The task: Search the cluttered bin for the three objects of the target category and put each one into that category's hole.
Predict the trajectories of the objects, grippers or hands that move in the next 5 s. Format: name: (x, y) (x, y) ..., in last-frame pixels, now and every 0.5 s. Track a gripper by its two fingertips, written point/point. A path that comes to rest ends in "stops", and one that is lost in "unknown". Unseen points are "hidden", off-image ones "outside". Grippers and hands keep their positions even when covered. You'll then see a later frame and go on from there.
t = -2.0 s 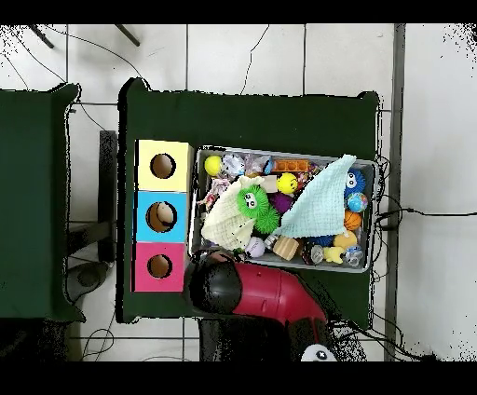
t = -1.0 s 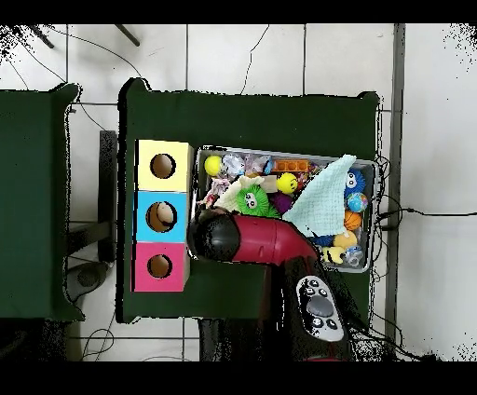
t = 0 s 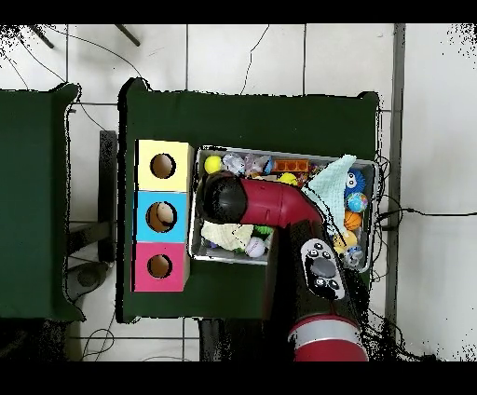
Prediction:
multicolored polka-dot cloth: hidden hidden hidden hidden hidden hidden hidden hidden (215, 180) (210, 174) (196, 175)
gripper: (221, 179)/(236, 178) (218, 173)/(233, 172) (211, 176)/(225, 175) (218, 192)/(232, 190) (227, 192)/(240, 192) (227, 189)/(241, 189) (233, 188)/(233, 188) (233, 187)/(233, 187) (227, 181)/(227, 181) (221, 170)/(221, 170) (207, 176)/(207, 176)

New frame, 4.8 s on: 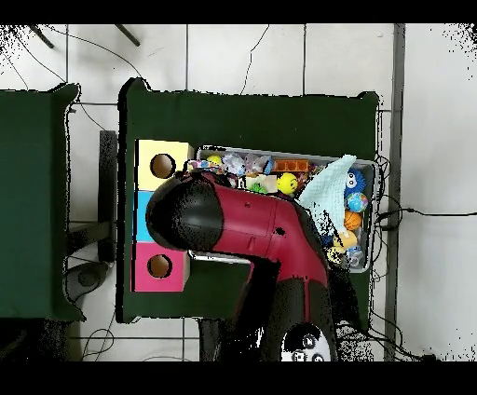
multicolored polka-dot cloth: (203, 174) (186, 175) (168, 173) (155, 164) (151, 158) (153, 159) (153, 160) (153, 163) (155, 165) (159, 163) (158, 158)
gripper: (214, 175)/(214, 175) (197, 175)/(197, 175) (173, 174)/(173, 174) (157, 162)/(157, 162) (150, 157)/(150, 157) (150, 161)/(150, 161) (147, 170)/(147, 170) (156, 179)/(156, 179) (170, 182)/(170, 182) (175, 178)/(175, 178) (172, 171)/(172, 171)

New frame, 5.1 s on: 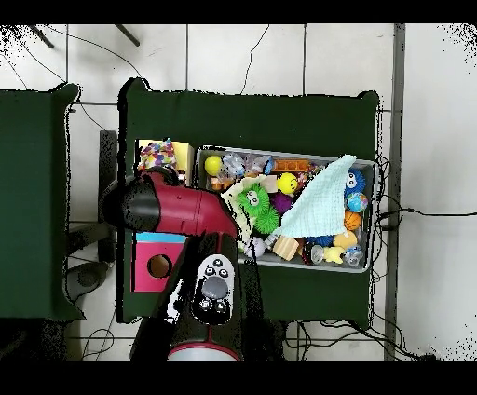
gripper: (172, 170)/(172, 170) (168, 168)/(168, 168) (168, 172)/(168, 172) (167, 171)/(167, 171) (166, 168)/(166, 168) (166, 168)/(166, 168) (165, 168)/(165, 168) (165, 168)/(165, 168) (164, 164)/(173, 165) stops

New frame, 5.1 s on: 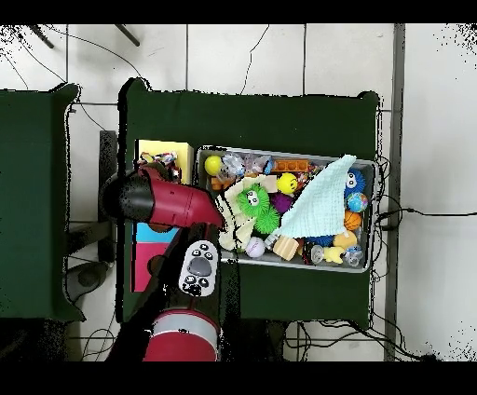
gripper: (163, 165)/(173, 165) (159, 170)/(170, 170) (150, 177)/(167, 178) (152, 175)/(164, 176) (157, 173)/(157, 173) (152, 165)/(152, 165) (149, 154)/(149, 154) (153, 153)/(153, 153) (159, 150)/(159, 150) (166, 140)/(166, 140) (164, 132)/(164, 132)

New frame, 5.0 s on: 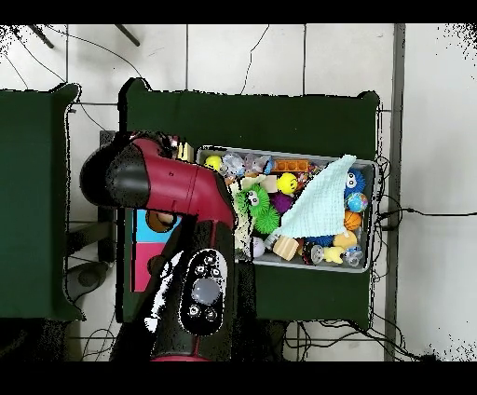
gripper: (164, 132)/(164, 132) (162, 135)/(162, 135) (167, 147)/(167, 147) (170, 162)/(170, 162) (171, 168)/(171, 168) (171, 168)/(171, 168) (176, 159)/(176, 159) (175, 155)/(175, 155) (175, 157)/(175, 157) (166, 174)/(166, 174) (165, 173)/(165, 173)

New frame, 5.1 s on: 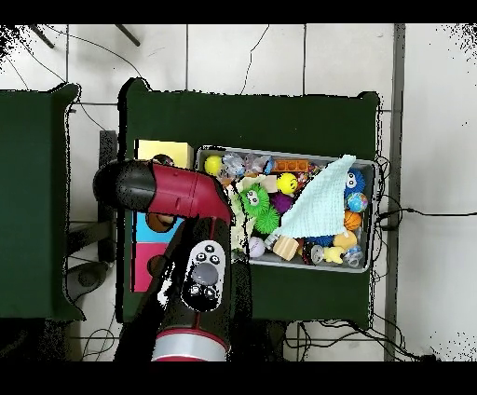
gripper: (165, 172)/(165, 172) (163, 170)/(163, 170) (161, 168)/(161, 168) (162, 169)/(162, 169) (166, 160)/(166, 160) (168, 163)/(168, 163) (162, 170)/(162, 170) (152, 167)/(152, 167) (151, 162)/(151, 162) (186, 161)/(186, 161) (239, 160)/(239, 160)

